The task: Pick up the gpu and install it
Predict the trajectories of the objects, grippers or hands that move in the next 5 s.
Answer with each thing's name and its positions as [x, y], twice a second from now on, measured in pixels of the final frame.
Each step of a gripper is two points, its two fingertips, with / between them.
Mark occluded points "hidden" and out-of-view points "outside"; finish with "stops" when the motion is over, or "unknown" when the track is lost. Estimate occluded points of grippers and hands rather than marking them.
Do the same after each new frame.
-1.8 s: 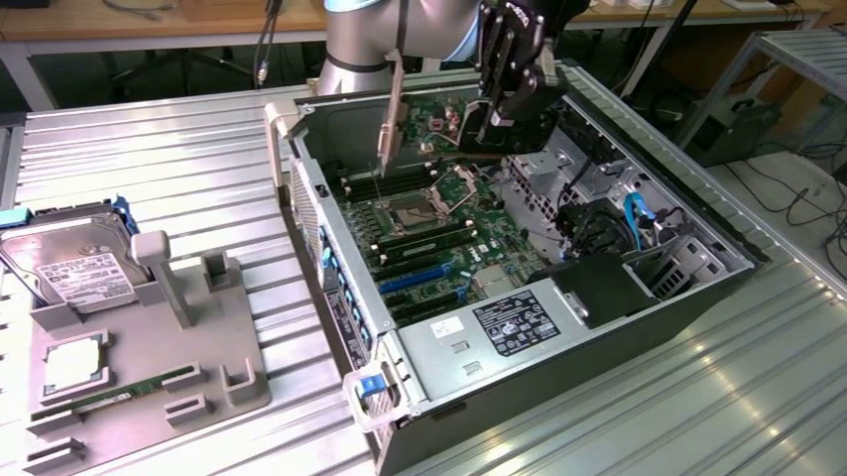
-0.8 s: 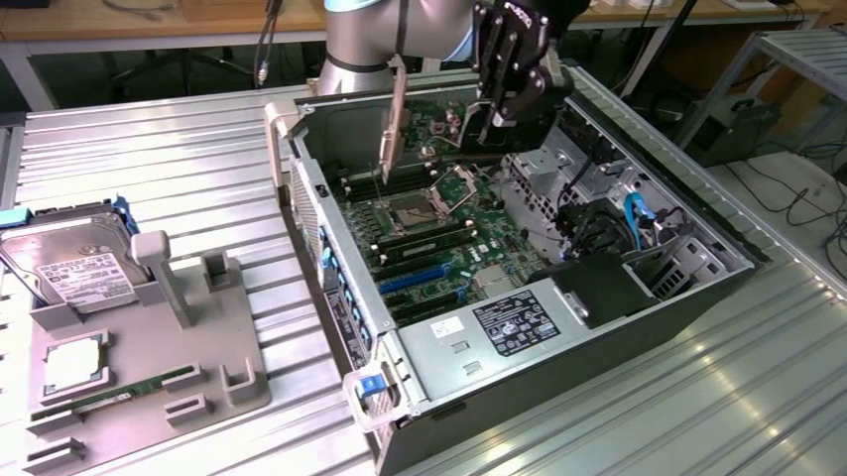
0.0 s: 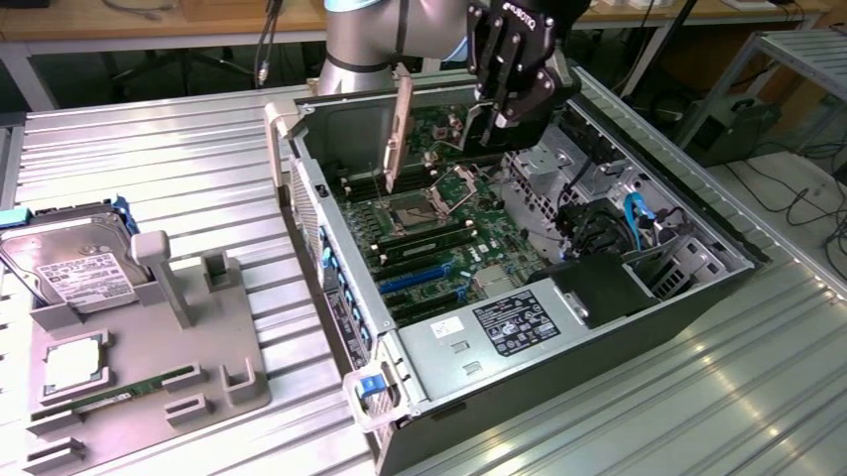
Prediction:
green graphics card: [464, 131] [464, 133] [464, 136] [464, 138] [465, 141] [466, 144] [466, 146] [465, 150] [462, 155] [459, 158] [457, 160]
gripper: [482, 129]/[491, 141] [482, 130]/[492, 141] [482, 130]/[492, 142] [481, 131]/[493, 142] [481, 132]/[494, 143] [482, 133]/[495, 144] [481, 136]/[494, 146] [480, 139]/[493, 150] [477, 147]/[490, 158] [476, 151]/[488, 162] [475, 155]/[486, 166]

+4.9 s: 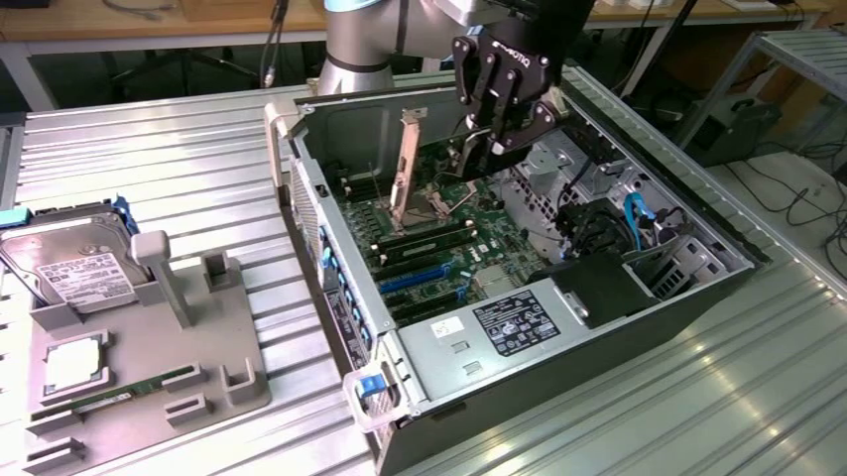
green graphics card: [457, 160] [457, 161] [455, 164] [453, 167] [453, 169] [451, 174] [449, 179] [446, 186] [437, 204] [428, 223] [419, 241]
gripper: [476, 154]/[487, 165] [475, 157]/[486, 168] [474, 159]/[485, 170] [473, 162]/[484, 173] [473, 164]/[483, 175] [472, 167]/[482, 178] [471, 169]/[481, 181] [468, 178]/[478, 190] [457, 208]/[465, 220] [433, 242]/[439, 253] [432, 249]/[438, 261]

